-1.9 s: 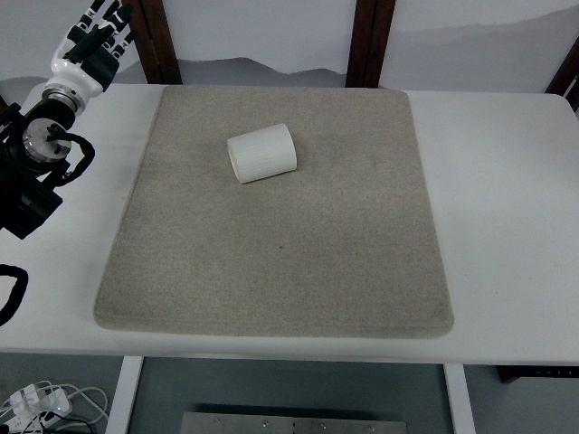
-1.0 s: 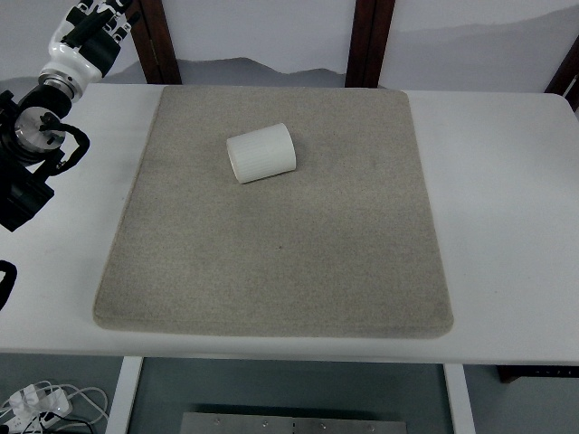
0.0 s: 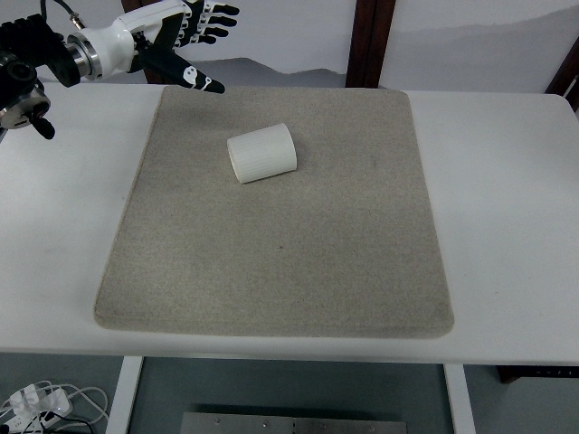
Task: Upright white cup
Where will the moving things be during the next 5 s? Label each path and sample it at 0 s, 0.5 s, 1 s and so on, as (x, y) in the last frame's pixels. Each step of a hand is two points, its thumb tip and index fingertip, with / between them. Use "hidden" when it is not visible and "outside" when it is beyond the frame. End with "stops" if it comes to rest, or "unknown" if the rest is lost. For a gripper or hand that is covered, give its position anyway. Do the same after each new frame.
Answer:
white cup: (262, 154) (262, 154) (262, 154) (262, 154) (262, 154) (260, 156) (256, 159) (257, 159) (257, 157) (270, 140) (294, 113)
black and white robot hand: (223, 90)/(238, 11) (207, 131)/(227, 66) (237, 154)/(258, 96) (254, 158)/(273, 102) (267, 170)/(285, 116) (268, 175)/(287, 128) (267, 175)/(285, 134) (269, 173)/(286, 138) (269, 170)/(284, 138) (278, 149)/(290, 117) (298, 122)/(308, 86)

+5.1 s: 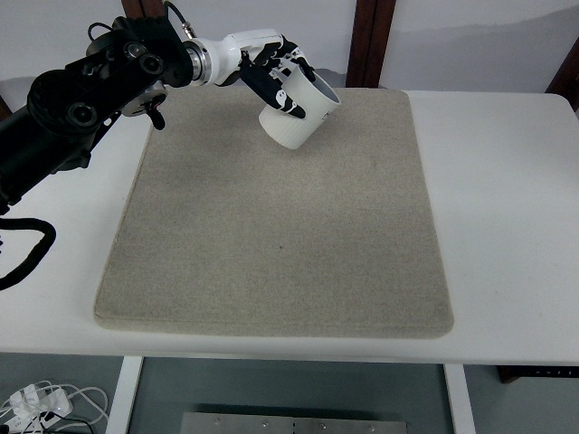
white cup: (299, 108) (296, 101) (281, 99) (272, 114) (268, 140) (276, 139) (275, 142) (264, 144) stops
black and white robot hand: (303, 116)/(313, 80) (295, 109)/(301, 71) (278, 110)/(280, 70) (269, 127)/(269, 87) (267, 152)/(266, 115) (275, 152)/(274, 115) (274, 154)/(274, 110) (273, 145)/(264, 75) (262, 111)/(252, 38) (217, 51)/(199, 0) (157, 20)/(131, 0)

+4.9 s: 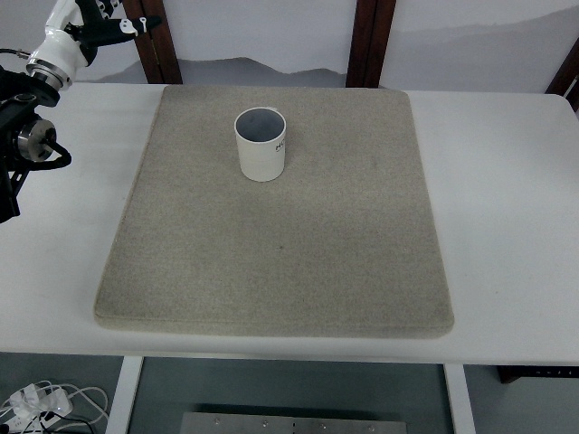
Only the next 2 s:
black and white robot hand: (161, 20)/(136, 0) (138, 20)/(107, 0) (123, 40)/(110, 12) (120, 44)/(117, 13) (129, 32)/(124, 5)

